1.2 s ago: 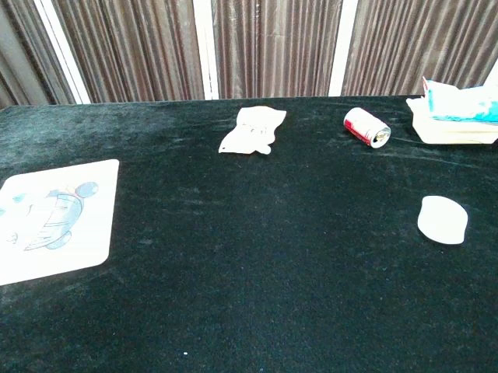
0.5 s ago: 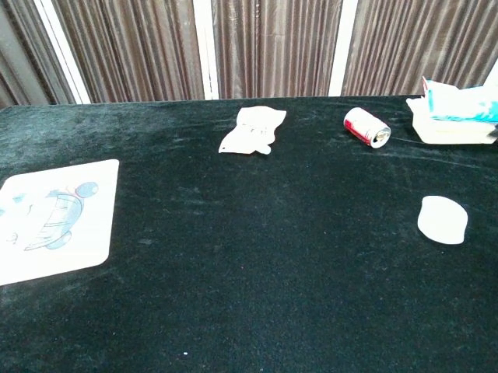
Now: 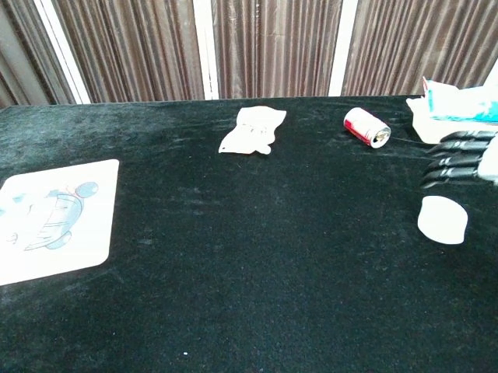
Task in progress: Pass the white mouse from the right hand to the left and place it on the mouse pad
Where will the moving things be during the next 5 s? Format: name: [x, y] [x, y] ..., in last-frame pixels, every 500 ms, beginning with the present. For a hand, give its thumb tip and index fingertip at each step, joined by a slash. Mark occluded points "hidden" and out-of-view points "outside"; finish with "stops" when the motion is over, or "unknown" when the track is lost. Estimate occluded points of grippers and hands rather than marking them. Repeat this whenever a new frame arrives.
white computer mouse: [443, 220] [453, 226] [434, 224] [344, 224] [246, 247] [216, 260] [216, 260] [216, 260] [216, 260] [216, 261] [203, 256]
left robot hand: outside outside outside outside outside outside outside [107, 218]/[187, 150] [148, 243]/[227, 199] [191, 271]/[262, 250] [179, 271]/[227, 255]
right robot hand: [496, 207]/[422, 186] [491, 228]/[426, 207] [463, 230]/[410, 211] [373, 220]/[317, 211] [275, 224]/[200, 235] [266, 208]/[161, 218] [453, 94]/[383, 76] outside outside outside outside

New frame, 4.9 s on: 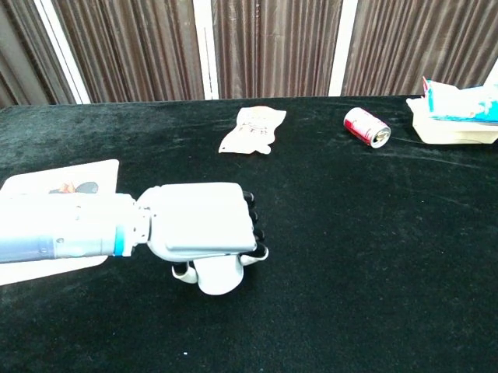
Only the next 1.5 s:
white computer mouse: [219, 263] [134, 233] [40, 226] [28, 235]
left robot hand: [195, 279]/[243, 261] [108, 245]/[157, 234] [14, 234]/[63, 231] [2, 244]/[53, 243]

